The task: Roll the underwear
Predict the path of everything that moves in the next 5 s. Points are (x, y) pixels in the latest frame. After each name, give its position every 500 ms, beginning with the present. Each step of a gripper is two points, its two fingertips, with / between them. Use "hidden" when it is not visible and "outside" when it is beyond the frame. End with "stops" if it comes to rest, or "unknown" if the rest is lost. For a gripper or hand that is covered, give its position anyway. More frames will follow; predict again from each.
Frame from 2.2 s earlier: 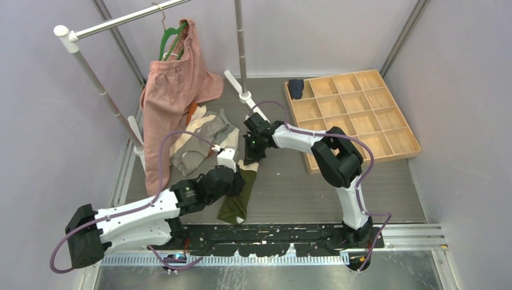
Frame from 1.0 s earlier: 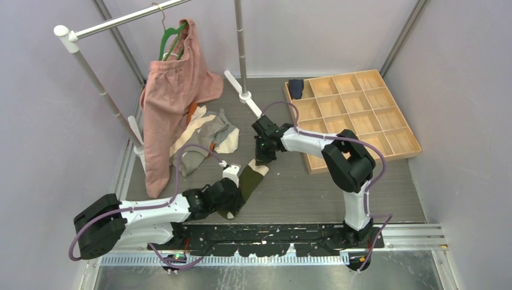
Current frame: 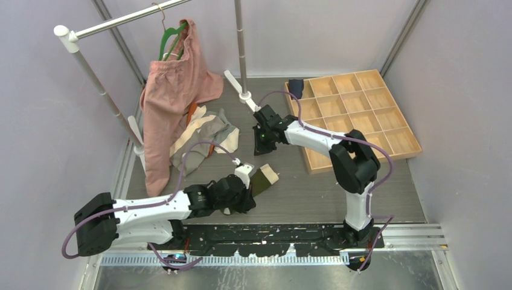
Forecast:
olive green underwear: (250, 189) (250, 189) (251, 190) (253, 182) (256, 176) (259, 176) (263, 176) stops
robot's left gripper: (255, 204)/(255, 204) (241, 208)/(242, 208) (233, 203)/(233, 203) (239, 181)/(239, 181) (242, 166)/(242, 166) (251, 155)/(252, 155) (257, 178)/(258, 179) (261, 189)/(262, 189) (264, 194)/(264, 194) stops
robot's right gripper: (255, 154)/(256, 154) (262, 165)/(263, 165) (269, 171)/(269, 171) (275, 189)/(276, 189) (286, 182)/(288, 182) (286, 171)/(297, 171) (284, 159)/(301, 152) (289, 188)/(291, 167) (285, 205)/(279, 187) (279, 210)/(270, 195) (272, 209)/(264, 197)

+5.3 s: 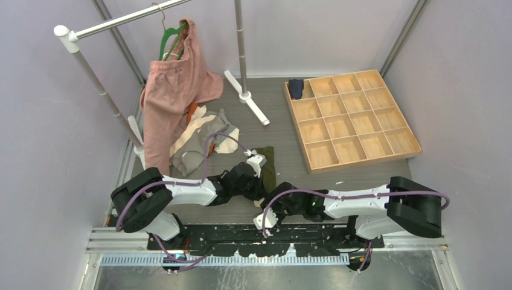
olive green underwear: (264, 176) (266, 176) (268, 180) (269, 187) (273, 189) (275, 188) (275, 187) stops
robot's left gripper: (266, 194)/(267, 194) (267, 193)/(267, 194) (248, 174)/(248, 174) (251, 189)/(251, 189) (259, 195)/(259, 196) (264, 199)/(264, 199) (262, 199)/(263, 199) (255, 194)/(255, 194) (260, 199)/(260, 200) (267, 194)/(268, 195) (265, 191)/(265, 192)
robot's right gripper: (270, 205)/(265, 196) (268, 200)/(268, 200) (268, 207)/(268, 207) (260, 213)/(260, 212) (261, 209)/(261, 209) (267, 206)/(267, 206) (270, 203)/(270, 203) (270, 201)/(271, 200) stops

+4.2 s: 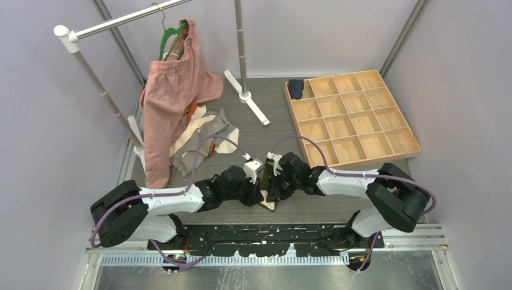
olive green underwear: (272, 185) (271, 185) (271, 185) (271, 184) (268, 184) (261, 186) (261, 185) (260, 185) (258, 183) (260, 190) (258, 192)
robot's left gripper: (263, 198)/(264, 198) (267, 193)/(267, 194) (265, 190)/(266, 190) (264, 190)/(265, 190) (260, 191)/(261, 191) (255, 194)/(256, 194) (254, 194)/(255, 194) (254, 194)/(255, 194) (250, 194)/(251, 194) (236, 192)/(237, 192) (243, 197)/(243, 197)
robot's right gripper: (268, 200)/(268, 199) (268, 200)/(269, 200) (268, 199)/(271, 198) (276, 197)/(280, 196) (282, 186)/(288, 183) (266, 203)/(270, 192) (262, 211)/(262, 198) (261, 208)/(260, 198) (259, 203)/(259, 202) (255, 210)/(255, 208) (251, 205)/(252, 205)

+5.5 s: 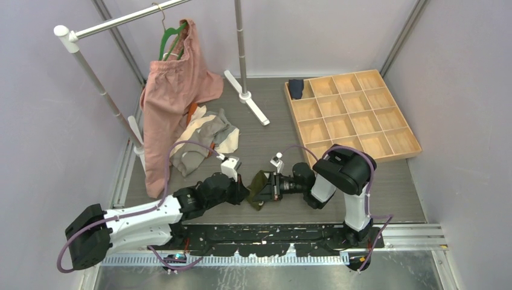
robot's left gripper: (248, 191)/(249, 191) (253, 187)/(253, 188) (255, 186)/(256, 186) (256, 186)/(256, 186) (255, 187)/(255, 187) (255, 187)/(256, 187) (255, 188)/(255, 188) (255, 188)/(255, 188) (255, 188)/(255, 188) (248, 188)/(249, 188) (231, 187)/(232, 187)
robot's right gripper: (253, 198)/(253, 198) (256, 195)/(257, 196) (261, 193)/(264, 193) (271, 190)/(275, 189) (258, 196)/(262, 194) (268, 196)/(271, 194) (258, 203)/(264, 192) (254, 206)/(258, 193) (255, 205)/(258, 196) (259, 200)/(259, 199) (257, 203)/(258, 202)

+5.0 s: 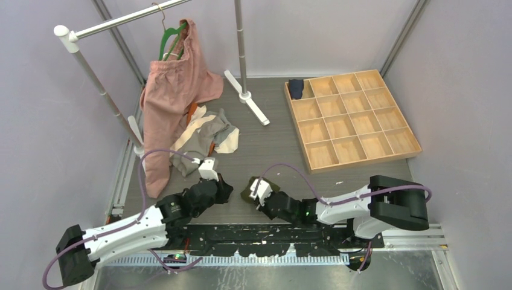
olive green underwear: (259, 192) (247, 207) (249, 208) (250, 208) (253, 206) stops
robot's left gripper: (231, 187)/(232, 187) (238, 195)/(238, 195) (244, 196)/(244, 196) (247, 198)/(247, 198) (250, 201)/(250, 201) stops
robot's right gripper: (257, 203)/(258, 202) (247, 217)/(248, 216) (250, 210)/(251, 209) (252, 208)/(253, 207) (256, 206)/(259, 205) (257, 205)/(262, 203) (268, 183)/(279, 179) (275, 177)/(296, 171) (257, 198)/(274, 194) (250, 203)/(262, 200) (250, 206)/(259, 204)

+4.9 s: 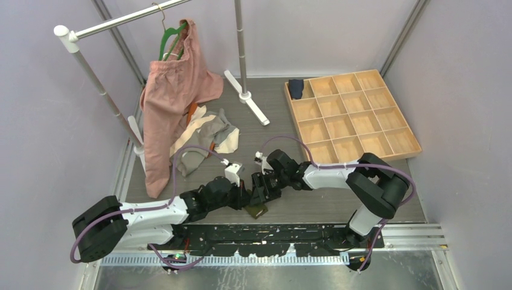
olive green underwear: (254, 204) (253, 205) (258, 191) (281, 137) (294, 110) (303, 97) (305, 100) (302, 105) stops
robot's left gripper: (252, 199)/(252, 199) (252, 199)/(252, 199) (232, 190)/(238, 190) (223, 199)/(234, 199) (229, 200)/(243, 200) (229, 196)/(247, 197) stops
robot's right gripper: (250, 206)/(260, 203) (253, 207)/(256, 206) (257, 203)/(258, 202) (283, 140)/(285, 140) (309, 101)/(310, 101) (307, 102)/(309, 101) (305, 102)/(306, 102) (303, 108)/(305, 107) (302, 112)/(304, 111) (302, 112)/(309, 111) (309, 95)/(323, 92)

